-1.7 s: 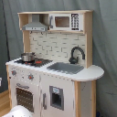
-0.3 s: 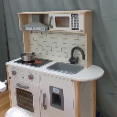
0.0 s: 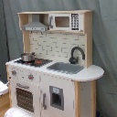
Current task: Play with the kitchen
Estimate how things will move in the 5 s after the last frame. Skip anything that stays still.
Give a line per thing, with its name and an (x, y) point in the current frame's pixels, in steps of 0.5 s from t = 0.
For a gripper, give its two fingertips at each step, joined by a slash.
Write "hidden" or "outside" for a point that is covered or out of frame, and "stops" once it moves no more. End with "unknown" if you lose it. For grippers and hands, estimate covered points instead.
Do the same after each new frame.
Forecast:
gripper: (1, 75)/(9, 80) (4, 75)/(12, 82) (8, 73)/(15, 81) (11, 74)/(18, 82) (16, 74)/(22, 84) (19, 74)/(25, 83) (23, 74)/(28, 83) (24, 73)/(30, 82) (25, 74)/(30, 83) (28, 73)/(34, 81) (29, 72)/(34, 80)

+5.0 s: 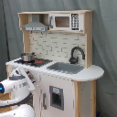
gripper: (29, 72)/(34, 80) (32, 76)/(32, 76) (32, 76)/(32, 76) (32, 76)/(32, 76) (31, 76)/(31, 76) (31, 76)/(31, 76) (31, 76)/(31, 76) (31, 76)/(31, 76) (28, 76)/(35, 75) (27, 74)/(35, 76) (27, 74)/(35, 77)

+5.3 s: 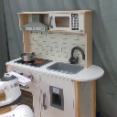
gripper: (23, 73)/(31, 77) (20, 73)/(28, 77) (19, 74)/(26, 78) (14, 74)/(21, 77) (11, 69)/(18, 71) (7, 64)/(15, 66) (3, 61)/(11, 63) (2, 58)/(10, 60) (5, 53)/(13, 54) (8, 48)/(16, 49) (12, 43)/(20, 44)

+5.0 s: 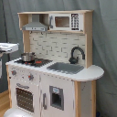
gripper: (12, 43)/(20, 44) (17, 40)/(25, 40) (21, 38)/(30, 39) (25, 36)/(34, 36) (30, 32)/(38, 32) (37, 28)/(46, 29) (41, 27)/(50, 27) (43, 28)/(52, 28) (46, 28)/(54, 28) (48, 27)/(56, 27) (48, 25)/(56, 25)

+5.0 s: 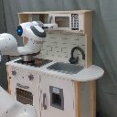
gripper: (48, 25)/(56, 25) (50, 25)/(58, 25) (54, 25)/(54, 25) (50, 24)/(55, 24) (49, 25)/(57, 26) (52, 26)/(52, 26) (48, 25)/(56, 26) (48, 25)/(57, 25) (52, 25)/(52, 25) (50, 25)/(50, 25) (48, 26)/(48, 26)

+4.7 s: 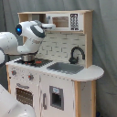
gripper: (49, 25)/(49, 25) (48, 26)/(48, 26) (48, 26)/(48, 26) (41, 23)/(50, 24) (27, 16)/(37, 16) (15, 12)/(25, 11) (10, 10)/(20, 10) (7, 10)/(17, 10) (4, 9)/(14, 10) (3, 8)/(12, 10) (2, 8)/(11, 12)

